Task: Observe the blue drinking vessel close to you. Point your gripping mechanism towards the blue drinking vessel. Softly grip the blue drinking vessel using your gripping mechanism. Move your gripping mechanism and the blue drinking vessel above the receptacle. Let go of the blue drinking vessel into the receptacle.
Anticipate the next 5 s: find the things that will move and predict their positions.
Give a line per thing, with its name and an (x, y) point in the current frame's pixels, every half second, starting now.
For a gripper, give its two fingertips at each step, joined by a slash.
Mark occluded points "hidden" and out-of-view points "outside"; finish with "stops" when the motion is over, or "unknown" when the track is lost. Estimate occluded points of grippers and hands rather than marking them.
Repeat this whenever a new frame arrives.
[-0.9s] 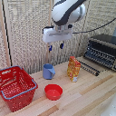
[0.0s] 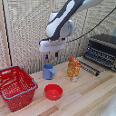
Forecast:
blue mug: (48, 71) (48, 71) (48, 71) (47, 71) (46, 72) (45, 65) (43, 54) (32, 54) (20, 56) (13, 71) (12, 80)
gripper: (57, 57)/(48, 58) (56, 65)/(48, 67) (55, 68)/(47, 70) (54, 70)/(49, 71) (51, 70)/(50, 71) (49, 64)/(49, 64) (48, 53)/(47, 53) (38, 47)/(38, 47) (25, 51)/(25, 51) (15, 70)/(14, 70) (16, 80)/(15, 80)

